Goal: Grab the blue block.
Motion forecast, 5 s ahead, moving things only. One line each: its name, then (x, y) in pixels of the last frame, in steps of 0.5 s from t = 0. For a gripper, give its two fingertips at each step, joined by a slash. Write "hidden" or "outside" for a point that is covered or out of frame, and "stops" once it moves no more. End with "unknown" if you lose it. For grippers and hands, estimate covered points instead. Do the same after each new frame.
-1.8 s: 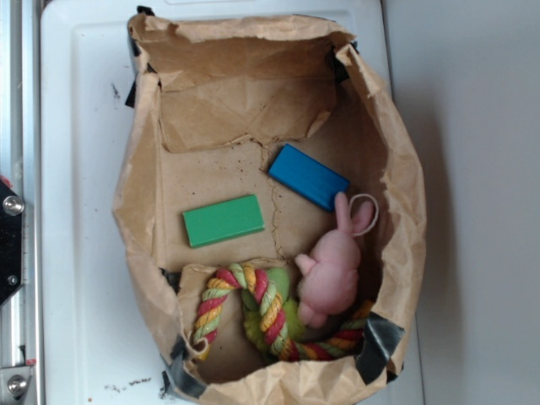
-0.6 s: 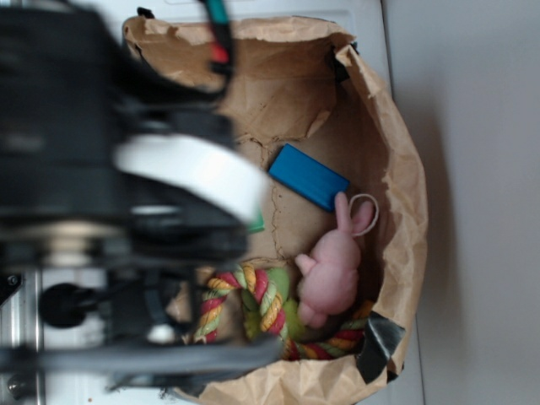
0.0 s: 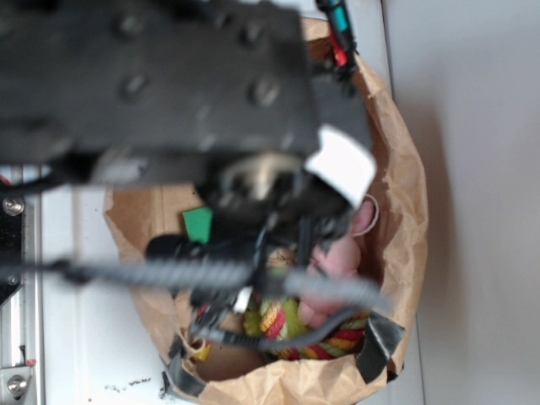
robot's right gripper: (299, 166)/(272, 269) (343, 166)/(303, 256) (327, 159)/(289, 243) (310, 159)/(272, 244) (320, 153)/(283, 235) (370, 135)/(333, 211) (361, 132)/(320, 204) (351, 139)/(312, 209) (355, 149)/(319, 218) (354, 161)/(320, 228) (360, 160)/(329, 227)

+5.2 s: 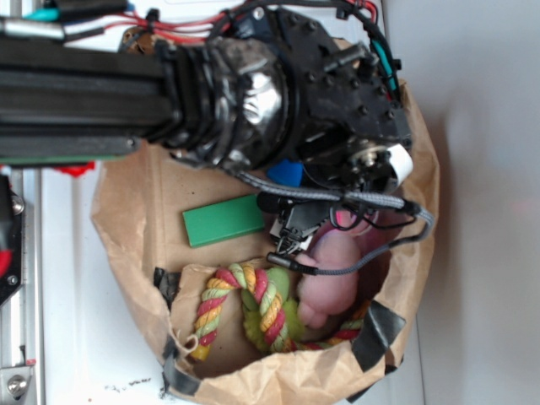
blue block: (309, 177) (307, 177) (306, 177) (306, 177) (306, 177) (306, 177) (301, 178) (296, 179) (295, 179) (298, 180) (292, 178)
green block: (224, 220) (224, 220) (224, 220) (224, 220) (224, 220) (224, 220) (209, 221) (191, 222) (183, 221) stops
robot's right gripper: (362, 159)/(331, 226) (373, 153)/(342, 219) (378, 140)/(348, 205) (377, 133)/(347, 198) (362, 128)/(330, 192) (350, 126)/(317, 188) (342, 118)/(310, 180) (326, 116)/(294, 178) (300, 125)/(269, 186) (299, 135)/(274, 184) (284, 134)/(261, 186)

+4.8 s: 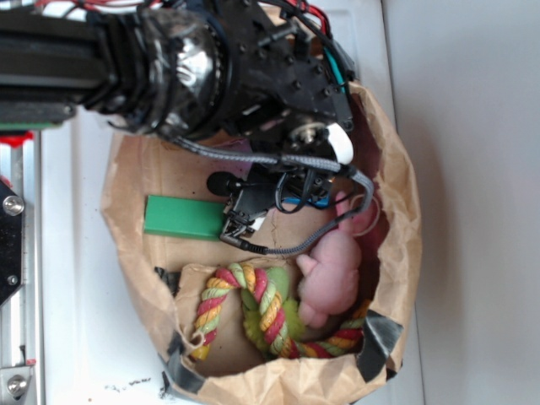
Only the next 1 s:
blue block: (292, 184) (292, 170) (291, 155)
robot's right gripper: (288, 138)/(264, 188) (280, 114)/(258, 172) (277, 127)/(257, 197)

